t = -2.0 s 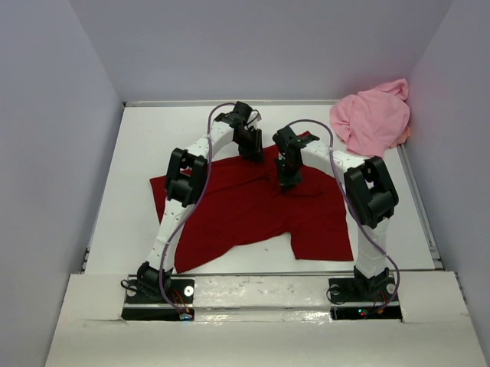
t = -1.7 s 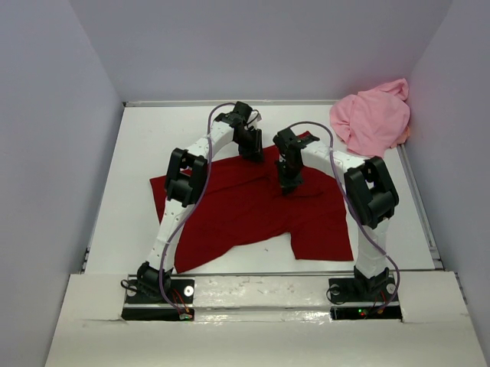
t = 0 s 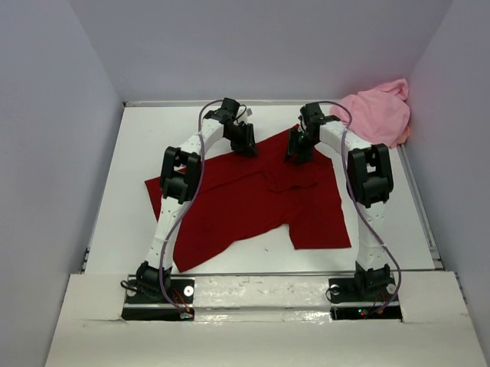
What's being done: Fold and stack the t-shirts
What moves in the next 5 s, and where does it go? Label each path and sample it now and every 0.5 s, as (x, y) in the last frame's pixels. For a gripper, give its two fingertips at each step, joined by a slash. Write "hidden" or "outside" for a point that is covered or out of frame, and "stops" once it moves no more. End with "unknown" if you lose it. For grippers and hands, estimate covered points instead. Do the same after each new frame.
robot's left gripper: (251, 156)/(257, 155) (251, 156)/(257, 154) (252, 152)/(259, 150) (252, 145)/(260, 143) (236, 129)/(247, 127) (190, 143)/(206, 135) (165, 187)/(177, 172) (152, 192)/(162, 176) (146, 202)/(155, 186) (146, 196)/(153, 181) (160, 187)/(167, 174)
robot's right gripper: (286, 160)/(295, 162) (288, 155)/(296, 157) (291, 159)/(299, 160) (293, 165)/(302, 167) (293, 153)/(304, 155) (300, 127)/(312, 130) (314, 126)/(324, 131) (313, 132)/(322, 137) (314, 133)/(323, 138) (310, 133)/(318, 139) (309, 133)/(317, 139)

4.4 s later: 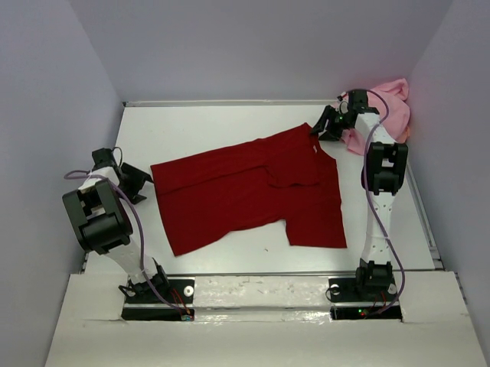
dark red t-shirt: (251, 190) (251, 190) (252, 190) (252, 190) (252, 185) (253, 179) (255, 178) stops
robot's left gripper: (145, 197)/(152, 182) (157, 189)/(165, 175) (160, 187)/(167, 174) (163, 183)/(163, 183) (162, 173)/(163, 172) (174, 156)/(175, 155) (174, 156)/(176, 155) (173, 156)/(175, 155) (169, 159)/(179, 150) (165, 159)/(179, 146) (161, 173)/(178, 159)
robot's right gripper: (310, 133)/(319, 139) (309, 133)/(317, 139) (313, 138)/(313, 138) (313, 139)/(313, 139) (315, 139)/(315, 139) (320, 140)/(320, 140) (326, 141)/(326, 141) (331, 139)/(331, 139) (330, 137)/(334, 140) (330, 131)/(343, 137) (337, 155)/(350, 165)

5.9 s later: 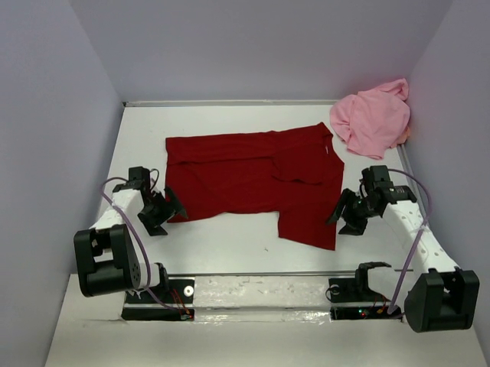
robot's left gripper: (167, 232)/(186, 217) (165, 227)/(181, 215) (167, 221)/(178, 211) (172, 218)/(176, 214) (172, 217)/(177, 213) (172, 213)/(177, 209) (172, 213)/(177, 209) (174, 212)/(177, 210) (175, 215)/(178, 212) (175, 218)/(178, 215) (172, 221)/(178, 216)
robot's right gripper: (326, 223)/(339, 232) (329, 235)/(340, 244) (328, 236)/(340, 245) (329, 236)/(340, 245) (328, 234)/(339, 242) (329, 246)/(337, 253) (329, 247)/(337, 253) (332, 244)/(337, 248) (332, 245)/(337, 248) (334, 247)/(334, 247) (334, 246)/(334, 246)

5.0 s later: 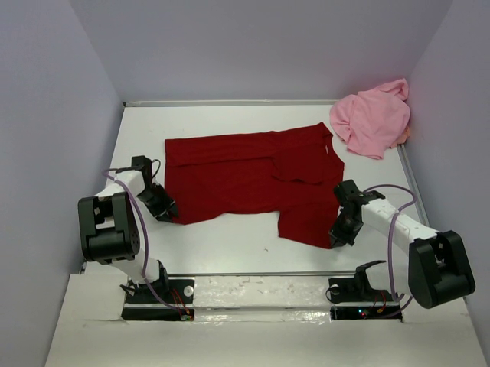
dark red t-shirt: (257, 177) (257, 177) (257, 177) (257, 177) (257, 177) (257, 177) (257, 177) (256, 177) (255, 175) (254, 172) (251, 166)
robot's left gripper: (173, 221)/(178, 216) (169, 223)/(179, 216) (170, 229)/(180, 222) (166, 226)/(175, 219) (168, 228)/(175, 222) (169, 227)/(174, 222) (172, 224)/(172, 224) (172, 218)/(172, 218) (169, 212)/(169, 212) (161, 202)/(161, 202) (160, 200)/(160, 200)
robot's right gripper: (334, 246)/(334, 246) (334, 246)/(334, 246) (334, 246)/(334, 246) (334, 246)/(334, 246) (334, 245)/(334, 245) (334, 244)/(334, 244) (333, 244)/(333, 244) (331, 224)/(331, 224) (333, 204)/(333, 204) (344, 189)/(344, 189) (346, 171)/(346, 171)

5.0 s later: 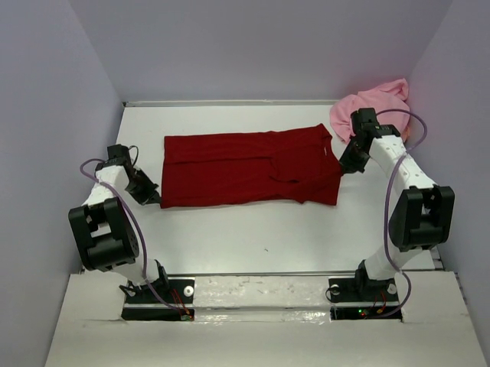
dark red t-shirt: (251, 167) (251, 164) (250, 161) (249, 159) (249, 158) stops
robot's left gripper: (160, 200)/(160, 200) (159, 192)/(159, 192) (156, 182)/(156, 182) (155, 175)/(155, 175) (154, 164)/(154, 164) (169, 151)/(169, 151) (168, 153)/(168, 153) (164, 157)/(164, 157) (164, 157)/(164, 157) (162, 153)/(162, 153) (160, 155)/(161, 155)
robot's right gripper: (346, 172)/(346, 172) (345, 162)/(345, 162) (346, 152)/(346, 152) (344, 150)/(344, 150) (343, 145)/(343, 145) (342, 144)/(342, 144) (341, 136)/(341, 136) stops

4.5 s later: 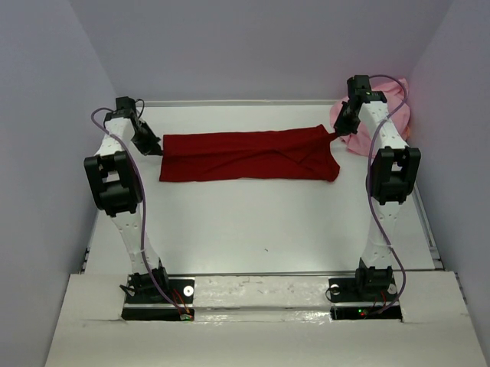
robot's left gripper: (162, 153)/(162, 153) (160, 155)/(161, 155) (154, 158)/(164, 150) (157, 151)/(167, 143) (173, 163)/(181, 155) (174, 166)/(182, 158) (172, 173)/(181, 166) (164, 178)/(173, 171) (161, 181)/(171, 175) (154, 176)/(165, 170) (155, 180)/(166, 174)
robot's right gripper: (341, 135)/(341, 135) (336, 136)/(339, 137) (329, 138)/(343, 143) (326, 148)/(339, 154) (321, 158)/(329, 163) (321, 168)/(329, 173) (324, 170)/(327, 171) stops

